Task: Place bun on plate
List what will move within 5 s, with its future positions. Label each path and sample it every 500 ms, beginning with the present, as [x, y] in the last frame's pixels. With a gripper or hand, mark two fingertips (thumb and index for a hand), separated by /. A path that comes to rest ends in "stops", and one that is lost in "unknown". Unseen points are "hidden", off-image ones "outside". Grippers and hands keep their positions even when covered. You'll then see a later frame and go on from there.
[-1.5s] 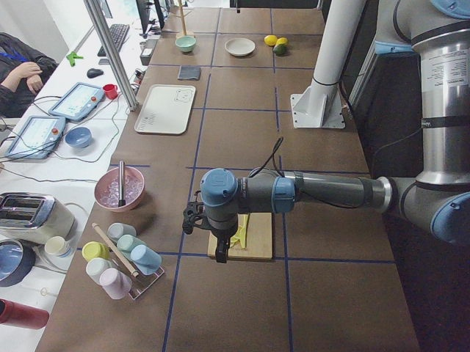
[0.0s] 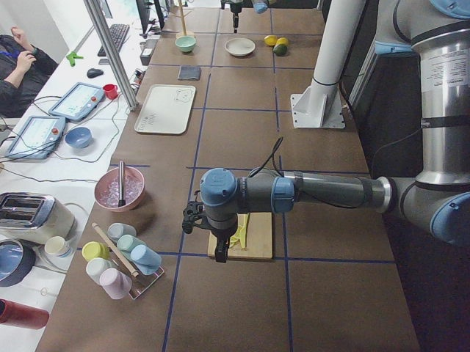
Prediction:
cream round plate: [240, 47] [240, 47] [240, 47] [239, 48] [235, 51] [230, 54] [223, 67] [223, 82] [228, 97] [231, 109] [231, 109]
hand on the left: [27, 51]/[33, 53] [21, 76]/[26, 80] [14, 100]/[18, 107] [9, 119]/[13, 128] outside outside outside outside outside outside outside
hand on the right: [13, 34]/[12, 28] [9, 36]/[7, 29] [5, 37]/[3, 30] [1, 38]/[0, 31] stops
robot's right gripper: [239, 35]/[238, 30] [242, 42]/[241, 37] [243, 43]/[243, 38] [244, 45]/[244, 42] [244, 44]/[244, 44] [236, 47]/[236, 47] [226, 60]/[226, 60] [230, 87]/[230, 87] [236, 98]/[236, 98] [238, 100]/[238, 99] [228, 91]/[232, 86]

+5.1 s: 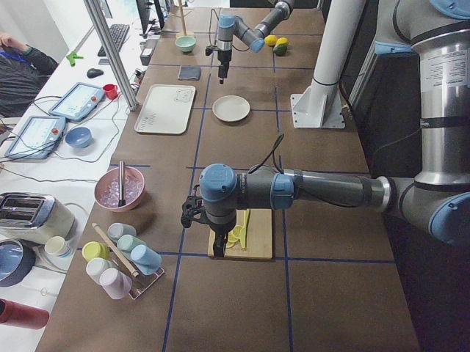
small white bun: hidden hidden hidden hidden hidden hidden [239, 187] [239, 187] [239, 187] [236, 169] [232, 144]
robot's left gripper: [222, 251]/[227, 225] [222, 252]/[227, 226] [220, 250]/[226, 224] [215, 248]/[222, 221] [205, 244]/[214, 219] [205, 221]/[215, 199] [217, 201]/[224, 181] [232, 193]/[237, 176] [237, 193]/[241, 178] [238, 187]/[240, 181] [233, 161]/[234, 157]
robot's right gripper: [225, 87]/[229, 82] [211, 55]/[213, 49] [210, 24]/[209, 17] [228, 4]/outside [240, 3]/outside [240, 3]/outside stops

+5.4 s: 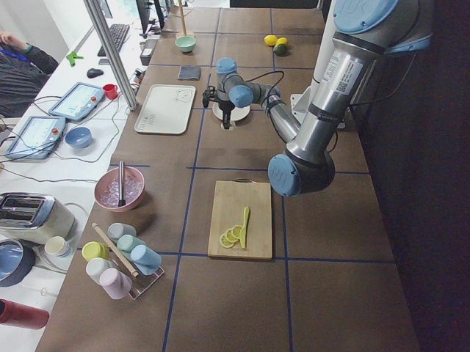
small white bun: [228, 125] [231, 105] stops
robot's left gripper: [227, 130]/[228, 127] [229, 108]/[229, 105] [232, 110]/[232, 104] [228, 112]/[229, 101] [218, 139]/[223, 125] [196, 198]/[208, 180] [199, 248]/[208, 223] [204, 261]/[211, 235] stops

